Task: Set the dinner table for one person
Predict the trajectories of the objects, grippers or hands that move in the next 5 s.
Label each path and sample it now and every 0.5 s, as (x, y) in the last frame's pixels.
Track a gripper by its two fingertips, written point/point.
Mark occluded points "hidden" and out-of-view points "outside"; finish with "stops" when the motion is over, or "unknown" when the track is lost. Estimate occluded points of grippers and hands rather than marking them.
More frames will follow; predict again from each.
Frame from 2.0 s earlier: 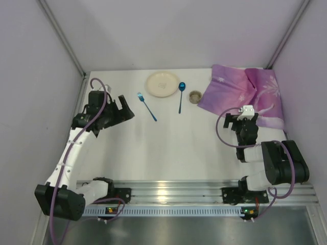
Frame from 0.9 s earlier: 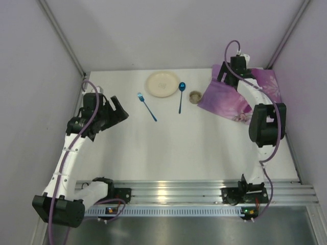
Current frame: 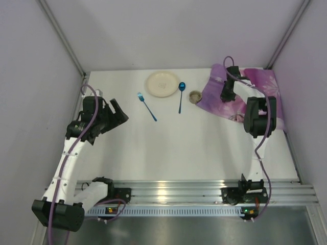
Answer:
purple printed placemat: (243, 95) (240, 121) (226, 145) (188, 152) (189, 152) (189, 152) (184, 148) stops
robot's left gripper: (114, 125)/(127, 117) (119, 130)/(132, 123) (120, 132)/(133, 126) (134, 140)/(146, 136) (136, 144)/(148, 142) (144, 141)/(144, 141) (129, 139)/(129, 139) (114, 111)/(129, 107) (133, 108)/(143, 106) (137, 108)/(147, 106) (143, 103)/(144, 103)
robot's right gripper: (223, 102)/(223, 102) (231, 134)/(231, 134) (199, 158)/(199, 158) (156, 166)/(172, 162) (193, 141)/(212, 143) (215, 138)/(232, 143) (214, 136)/(231, 141) (215, 127)/(231, 133) (218, 134)/(235, 139) stops

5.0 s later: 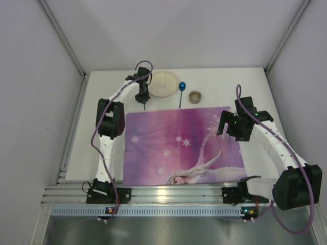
blue fork: (144, 103) (135, 98) (136, 126) (138, 153) (141, 161) stops
robot's left gripper: (143, 103)/(144, 103) (136, 94)/(136, 94) (125, 111)/(125, 111) (138, 147)/(138, 147) (135, 157)/(147, 154) (140, 132)/(153, 134) (142, 133)/(151, 136) (145, 135)/(154, 137) (146, 134)/(153, 136) (149, 128)/(149, 128) (117, 104)/(133, 105)
robot's right gripper: (218, 134)/(235, 139) (214, 129)/(231, 135) (205, 111)/(221, 116) (192, 119)/(209, 123) (198, 129)/(216, 133) (202, 132)/(219, 136) (207, 132)/(225, 136) (207, 134)/(225, 138) (208, 135)/(226, 138) (207, 131)/(225, 134) (205, 127)/(223, 130)

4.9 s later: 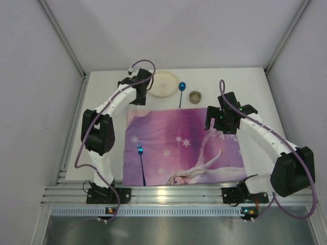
cream plate: (162, 84) (162, 84) (162, 83) (160, 85) (152, 88) (142, 90) (143, 91) (146, 90) (155, 98) (169, 128) (177, 146)
robot's left gripper: (119, 103)/(136, 104) (130, 101)/(147, 101) (143, 94)/(155, 86) (149, 87)/(156, 81) (140, 91)/(147, 86) (125, 93)/(138, 87) (121, 105)/(133, 98) (132, 97)/(133, 97) (138, 93)/(138, 93) (161, 139)/(161, 139) (158, 123)/(173, 125)
robot's right gripper: (206, 129)/(223, 132) (200, 121)/(217, 124) (200, 123)/(215, 128) (199, 119)/(214, 126) (203, 125)/(218, 134) (209, 136)/(224, 144) (208, 141)/(224, 148) (209, 142)/(225, 150) (211, 139)/(227, 145) (217, 129)/(233, 136) (220, 136)/(236, 144)

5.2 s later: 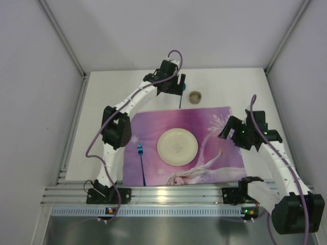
blue spoon: (181, 95) (181, 95) (181, 95) (175, 95) (179, 91) (184, 87) (208, 132) (209, 148) (209, 155) stops
robot's left gripper: (167, 90)/(181, 93) (171, 93)/(180, 93) (180, 93)/(186, 94) (172, 93)/(172, 93) (167, 85)/(167, 85) (183, 79)/(183, 79) (205, 129)/(205, 129) (209, 148)/(211, 148) (216, 138)/(224, 137) (153, 103)/(160, 100) (124, 119)/(131, 117)
robot's right gripper: (219, 136)/(235, 144) (220, 140)/(236, 148) (220, 141)/(237, 148) (220, 141)/(237, 148) (221, 138)/(237, 145) (224, 135)/(240, 142) (230, 137)/(247, 145) (231, 147)/(248, 156) (229, 148)/(245, 157) (214, 102)/(227, 112) (194, 90)/(206, 97)

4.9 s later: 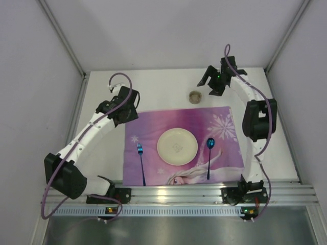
small brown cup: (195, 97) (193, 96) (197, 98) (207, 103) (212, 120) stops
robot's left gripper: (125, 119)/(133, 116) (121, 121)/(128, 118) (123, 118)/(129, 116) (115, 118)/(130, 114) (108, 123)/(126, 119) (104, 129)/(122, 126) (105, 132)/(122, 130) (105, 122)/(121, 120) (108, 121)/(124, 119) stops
robot's right gripper: (197, 86)/(208, 94) (192, 97)/(198, 101) (196, 98)/(197, 99) (212, 108)/(213, 109) (216, 123)/(217, 124) (220, 108)/(237, 114) (231, 118)/(248, 124) (229, 115)/(247, 120) (230, 125)/(248, 127) (228, 117)/(246, 117) (227, 116)/(245, 116)

